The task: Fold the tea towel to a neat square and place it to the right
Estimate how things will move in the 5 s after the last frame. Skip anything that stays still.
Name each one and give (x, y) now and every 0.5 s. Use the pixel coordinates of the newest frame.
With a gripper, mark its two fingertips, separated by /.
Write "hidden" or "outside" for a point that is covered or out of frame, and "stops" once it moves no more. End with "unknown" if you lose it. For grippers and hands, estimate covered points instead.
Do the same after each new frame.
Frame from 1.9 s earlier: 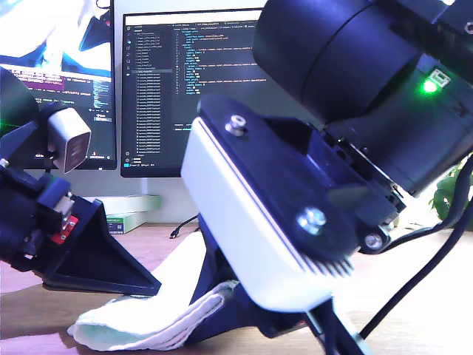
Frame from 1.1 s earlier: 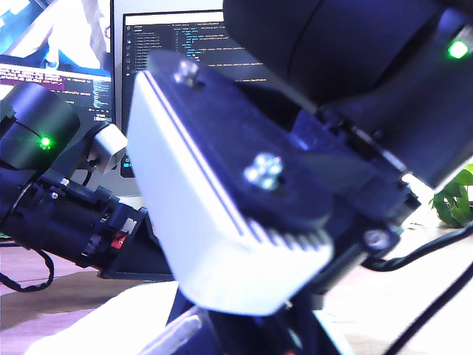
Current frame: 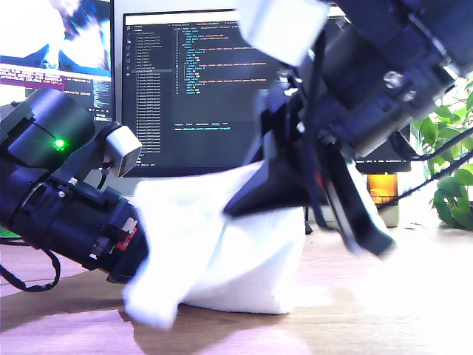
white tea towel with pink trim: (220, 248) (224, 260) (230, 267) (229, 271) (230, 270) (232, 269) (234, 268) (231, 268) stops
left gripper: (198, 287)/(201, 281) (207, 288)/(209, 283) (211, 288)/(214, 283) (211, 288)/(214, 283) (211, 288)/(214, 283) (211, 289)/(214, 283) (211, 289)/(214, 283) (190, 251)/(194, 245) (164, 204)/(169, 197) (180, 232)/(185, 225) (196, 259)/(200, 253)
right gripper: (225, 214)/(224, 208) (234, 232)/(232, 226) (250, 248)/(248, 243) (251, 265)/(248, 260) (245, 265)/(243, 260) (246, 264)/(243, 259) (249, 263)/(247, 258) (247, 264)/(244, 258) (242, 264)/(240, 259) stops

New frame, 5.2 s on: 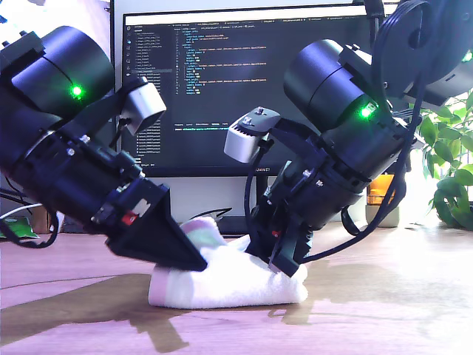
white tea towel with pink trim: (228, 269) (233, 270) (235, 267) (235, 264) (235, 264) (235, 267) (232, 269) (228, 268) (270, 261) (351, 258) (388, 270)
left gripper: (202, 270)/(206, 264) (209, 276)/(214, 271) (213, 278)/(217, 274) (214, 278)/(217, 274) (214, 278)/(218, 274) (214, 278)/(219, 274) (209, 279)/(214, 274) (169, 231)/(174, 225) (125, 185)/(130, 178) (115, 188)/(121, 181) (119, 187)/(125, 179)
right gripper: (242, 264)/(240, 259) (241, 262)/(239, 257) (247, 234)/(242, 229) (253, 213)/(246, 208) (254, 229)/(249, 223) (244, 250)/(240, 247) (235, 261)/(231, 259) (233, 261)/(229, 259) (281, 257)/(275, 254) (369, 253)/(361, 250) (414, 254)/(407, 252)

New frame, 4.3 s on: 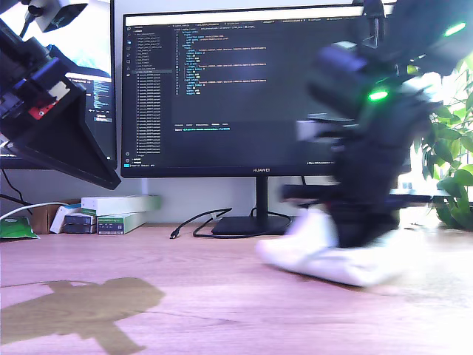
white tea towel with pink trim: (336, 253) (373, 265) (411, 277) (433, 285) stops
left gripper: (114, 189)/(120, 181) (117, 187)/(123, 179) (121, 186)/(127, 178) (111, 178)/(117, 170) (81, 161)/(87, 153) (52, 143)/(57, 135) (34, 133)/(39, 125) outside outside outside outside
right gripper: (350, 252)/(343, 250) (396, 254)/(389, 251) (442, 255)/(435, 252) (469, 256)/(463, 253) outside outside outside outside outside outside outside

